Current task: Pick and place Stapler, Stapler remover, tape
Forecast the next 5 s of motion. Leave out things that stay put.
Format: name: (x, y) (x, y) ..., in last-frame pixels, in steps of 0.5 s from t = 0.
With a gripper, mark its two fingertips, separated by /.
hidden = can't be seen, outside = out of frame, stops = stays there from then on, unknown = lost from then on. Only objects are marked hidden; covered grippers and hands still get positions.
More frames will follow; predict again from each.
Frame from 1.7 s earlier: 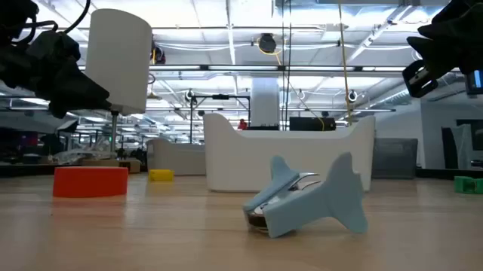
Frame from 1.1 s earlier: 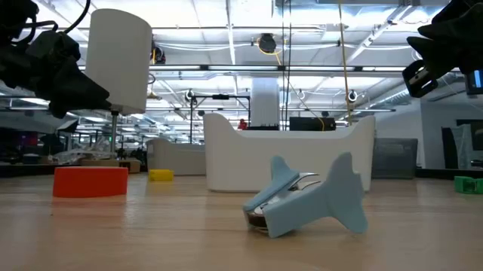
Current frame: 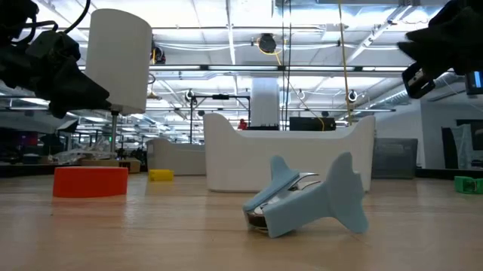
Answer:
robot's left gripper: (111, 105)/(110, 97) (111, 105)/(111, 98) (123, 60)/(123, 45) (125, 50)/(126, 33) outside outside outside outside outside outside outside
robot's right gripper: (400, 49)/(394, 56) (383, 42)/(380, 50) (378, 45)/(376, 53) (376, 52)/(374, 59) stops

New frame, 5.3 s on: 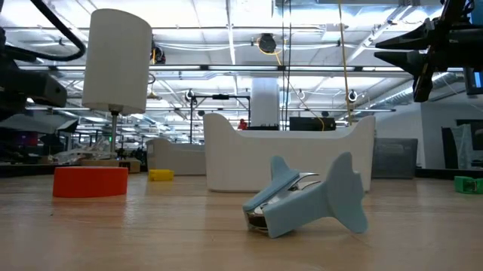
black stapler: hidden (5, 161) (67, 96) (136, 47) (179, 33) (201, 35) (223, 38) (225, 47) (229, 57) (239, 71) (245, 76)
robot's left gripper: outside outside (34, 94)/(57, 84) (126, 52)/(137, 39) (164, 49)/(168, 42) (191, 49)/(194, 42) (197, 55)/(201, 49) (197, 61)/(201, 57) (205, 79)/(209, 76) (217, 85)/(222, 82) (221, 97)/(225, 95)
robot's right gripper: (375, 53)/(374, 60) (375, 53)/(374, 59) (378, 45)/(376, 52) (360, 16)/(358, 22) (316, 21)/(315, 22) (285, 20)/(282, 23) (258, 26)/(256, 26) (249, 34)/(245, 30) (257, 43)/(252, 41) (262, 59)/(257, 56) (263, 81)/(256, 78)

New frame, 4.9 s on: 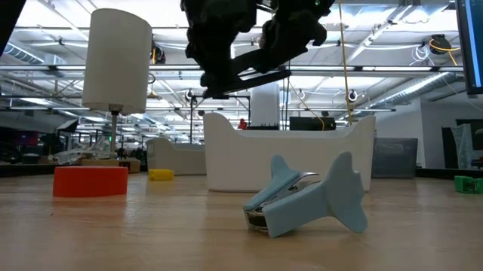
black stapler: (244, 74) (246, 84) (247, 84) (248, 83) (252, 86) (257, 92) (317, 117) (343, 112) (353, 135) hidden hidden
robot's left gripper: (223, 90)/(227, 88) (225, 99)/(229, 97) (226, 99)/(230, 97) (226, 99)/(229, 98) (225, 99)/(230, 97) (200, 91)/(211, 86) (184, 69)/(202, 70) (169, 65)/(189, 73) (131, 80)/(152, 90) (112, 92)/(137, 96) (114, 96)/(138, 99)
robot's right gripper: (260, 75)/(254, 72) (268, 84)/(261, 81) (268, 83)/(261, 81) (268, 83)/(264, 82) (268, 82)/(264, 82) (277, 93)/(275, 92) (332, 111)/(336, 109) (357, 97)/(365, 95) (361, 126)/(370, 127) (352, 135)/(361, 137) (353, 144)/(363, 146)

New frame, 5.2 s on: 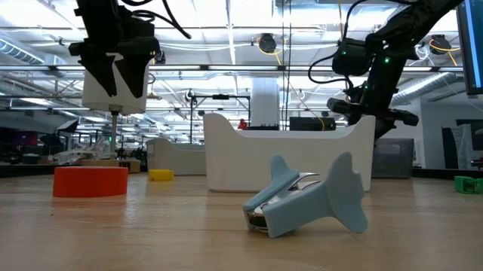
robot's left gripper: (114, 96)/(138, 100) (115, 95)/(137, 99) (126, 93)/(150, 92) (151, 82)/(178, 70) (151, 76)/(177, 60) (148, 73)/(171, 54) (157, 68)/(181, 45) stops
robot's right gripper: (351, 144)/(364, 146) (348, 140)/(362, 143) (375, 102)/(387, 111) outside outside/(431, 7) outside outside outside outside outside outside

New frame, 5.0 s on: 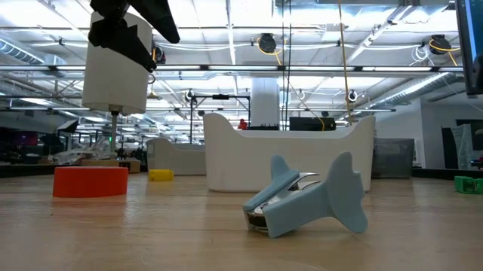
pale green stapler: hidden hidden hidden hidden (427, 71) (344, 82) (351, 103) (361, 125) (371, 142) hidden hidden
robot's left gripper: (156, 68)/(178, 44) (157, 68)/(178, 44) (157, 68)/(177, 45) (157, 68)/(177, 45) (152, 71)/(170, 60) (150, 79)/(167, 75) (151, 89)/(161, 71) (164, 89)/(162, 63) (166, 90)/(161, 63) (165, 91)/(160, 64) (163, 95)/(157, 70)
robot's right gripper: outside outside outside outside (406, 55)/(400, 69) (339, 73)/(345, 78) (345, 98)/(353, 101) (359, 117)/(368, 118) (365, 136)/(375, 137) (367, 149)/(377, 149) (364, 147)/(375, 147)

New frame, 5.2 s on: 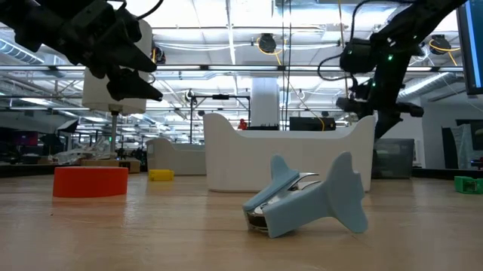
small green plastic block: (469, 184) (469, 184) (469, 184) (469, 184) (469, 184) (469, 184) (469, 184) (469, 184) (466, 184) (441, 167) (409, 142)
robot's left gripper: (162, 95)/(157, 69) (160, 96)/(156, 66) (160, 96)/(161, 60) (160, 95)/(162, 58) (161, 93)/(164, 54) (161, 93)/(164, 53) (161, 93)/(164, 53) (161, 93)/(164, 54) (161, 93)/(164, 54) (161, 93)/(164, 54) (162, 94)/(167, 57)
robot's right gripper: (363, 138)/(372, 139) (354, 98)/(354, 98) (357, 67)/(357, 67) (360, 39)/(360, 39) (419, 82)/(418, 83) (449, 117)/(423, 123) outside/(446, 150) outside/(440, 177) outside/(446, 190) (465, 188)/(452, 187) (371, 108)/(367, 106)

